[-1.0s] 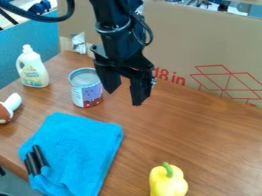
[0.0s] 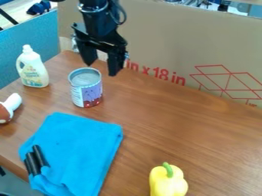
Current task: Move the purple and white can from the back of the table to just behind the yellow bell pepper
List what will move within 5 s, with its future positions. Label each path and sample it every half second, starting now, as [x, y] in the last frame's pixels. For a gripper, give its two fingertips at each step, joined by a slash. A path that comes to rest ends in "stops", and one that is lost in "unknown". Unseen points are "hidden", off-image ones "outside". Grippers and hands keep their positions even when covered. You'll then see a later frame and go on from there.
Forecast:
purple and white can: [86, 88] [86, 88] [86, 88] [86, 88] [86, 88] [85, 88] [97, 100] [140, 125] [176, 145] [167, 153] [165, 154]
black robot gripper: [89, 65]/[112, 76] [77, 61]/[100, 70] [60, 59]/[85, 67] [56, 64]/[81, 71] [52, 70]/[77, 76] [51, 75]/[76, 81] [68, 93]/[95, 99] [115, 117]/[143, 125] [150, 139]/[178, 149] [138, 127]/[169, 137] [112, 106]/[143, 115]

